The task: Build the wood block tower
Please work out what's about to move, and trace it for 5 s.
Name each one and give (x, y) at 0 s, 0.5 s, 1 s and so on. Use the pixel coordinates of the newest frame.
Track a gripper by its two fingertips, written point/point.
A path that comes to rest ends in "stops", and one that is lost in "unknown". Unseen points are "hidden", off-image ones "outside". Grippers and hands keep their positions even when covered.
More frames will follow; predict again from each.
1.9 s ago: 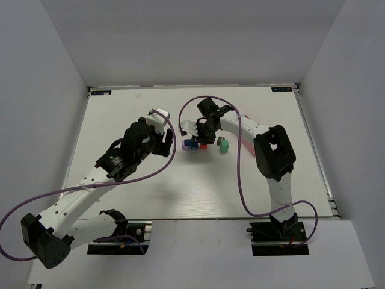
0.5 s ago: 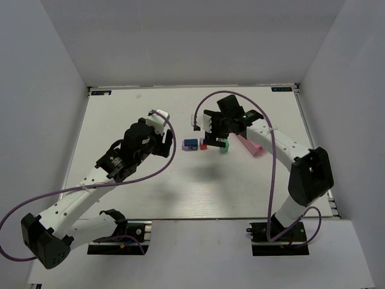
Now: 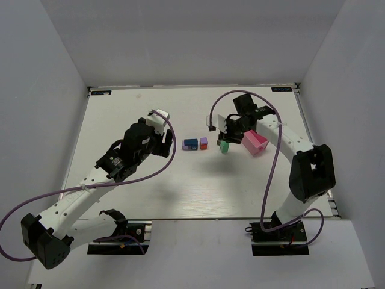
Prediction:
green notched block: (224, 146) (224, 146) (224, 146) (224, 146) (224, 146) (224, 146) (224, 146) (224, 146) (222, 144) (218, 142) (203, 144)
robot's right gripper: (226, 142)/(226, 134) (222, 138)/(231, 122) (219, 131)/(226, 126) (217, 135)/(227, 130) (219, 138)/(230, 133) (218, 143)/(228, 138) (219, 143)/(228, 139) (220, 144)/(229, 140) (223, 145)/(228, 142) (217, 139)/(221, 135) (203, 147)/(204, 142)

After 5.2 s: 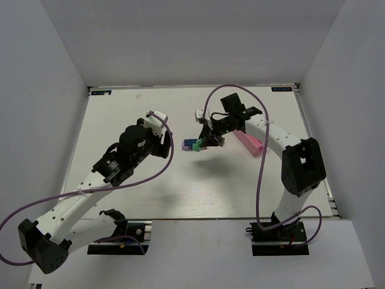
green notched block: (198, 145) (197, 140) (196, 140) (196, 140) (195, 138) (195, 136) (199, 141) (207, 159) (211, 171) stops
robot's right gripper: (199, 145)/(199, 139) (199, 141)/(197, 134) (198, 140)/(197, 134) (198, 137)/(197, 131) (198, 137)/(197, 131) (197, 135)/(197, 130) (201, 141)/(200, 135) (210, 161)/(210, 155) (213, 173)/(212, 167) (212, 169)/(211, 163) (211, 170)/(210, 165)

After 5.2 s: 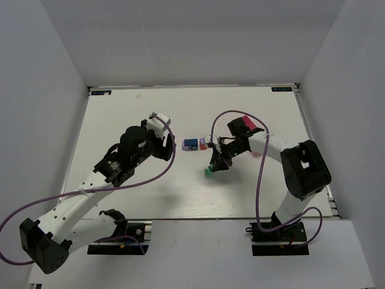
green notched block: (209, 172) (211, 171) (212, 171) (213, 170) (211, 162) (205, 146) (200, 142) stops
robot's right gripper: (211, 170)/(210, 165) (215, 174)/(214, 165) (215, 176)/(214, 164) (211, 173)/(211, 167) (213, 169)/(213, 163) (204, 148)/(204, 142) (199, 145)/(198, 139) (199, 142)/(198, 137) stops

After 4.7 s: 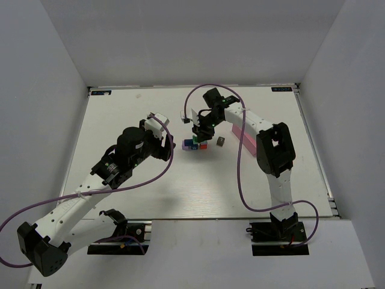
small olive cube: (221, 141) (221, 141) (221, 141) hidden (221, 141) (221, 141) (221, 141) (221, 138) (220, 132) (209, 135) (204, 134)
robot's right gripper: (198, 141)/(198, 136) (199, 142)/(198, 136) (198, 146)/(197, 131) (208, 143)/(208, 126) (217, 138)/(220, 132) (218, 141)/(224, 129) (220, 143)/(223, 135) (221, 142)/(223, 138) (220, 131)/(221, 127) (208, 136)/(208, 131) (204, 135)/(204, 131)

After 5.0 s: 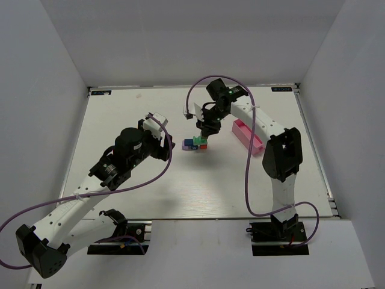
robot's right gripper: (204, 136)/(204, 131) (203, 138)/(202, 133) (203, 138)/(202, 133) (202, 137)/(202, 132) (202, 136)/(201, 131) (202, 136)/(202, 131) (202, 137)/(202, 132) (202, 137)/(202, 132) (203, 143)/(202, 127) (203, 144)/(202, 128) (216, 136)/(224, 118)

